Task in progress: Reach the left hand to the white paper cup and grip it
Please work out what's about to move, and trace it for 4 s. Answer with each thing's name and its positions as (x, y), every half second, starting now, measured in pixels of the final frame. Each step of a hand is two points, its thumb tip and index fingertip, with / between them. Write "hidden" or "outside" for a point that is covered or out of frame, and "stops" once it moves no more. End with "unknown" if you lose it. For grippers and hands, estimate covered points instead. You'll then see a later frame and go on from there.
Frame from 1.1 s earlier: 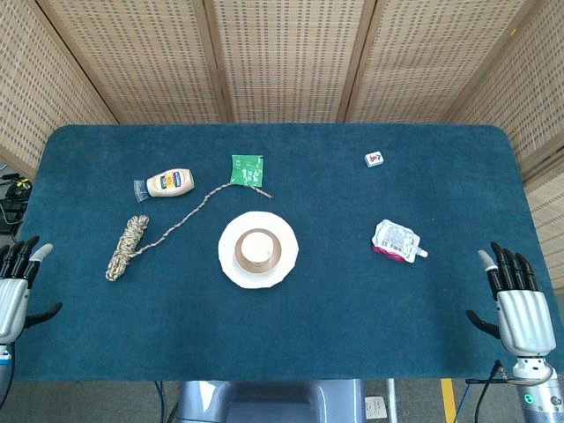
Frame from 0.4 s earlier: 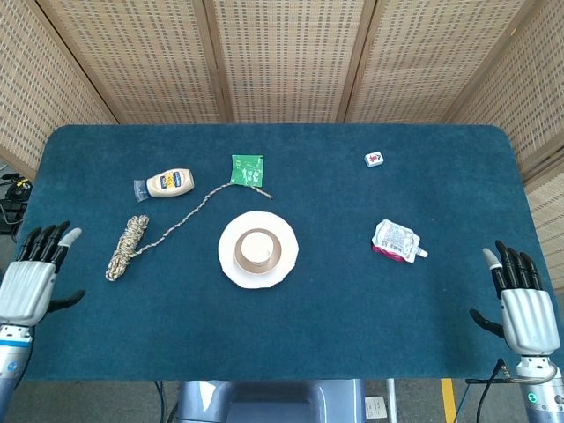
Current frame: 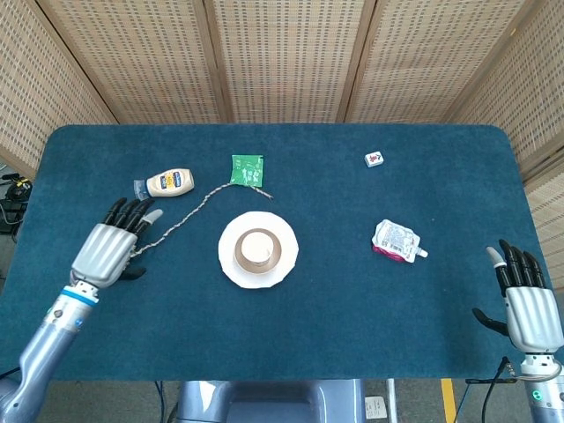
white paper cup: (257, 249) (257, 249) (257, 249) (257, 249) (256, 246) (202, 241) (177, 247) stops
left robot hand: (145, 270)/(161, 211) (209, 267)/(232, 223) (236, 261)/(253, 224) (253, 256)/(269, 227) (251, 253)/(267, 226) (196, 249)/(209, 217) (171, 259)/(182, 225) (161, 266)/(174, 220) (152, 268)/(163, 211)
right robot hand: (473, 309)/(488, 248) (479, 306)/(497, 244) (483, 304)/(505, 241) (489, 300)/(516, 238) (488, 300)/(515, 237) (485, 302)/(510, 240) (477, 304)/(500, 240) (477, 305)/(497, 241) (475, 307)/(493, 244)

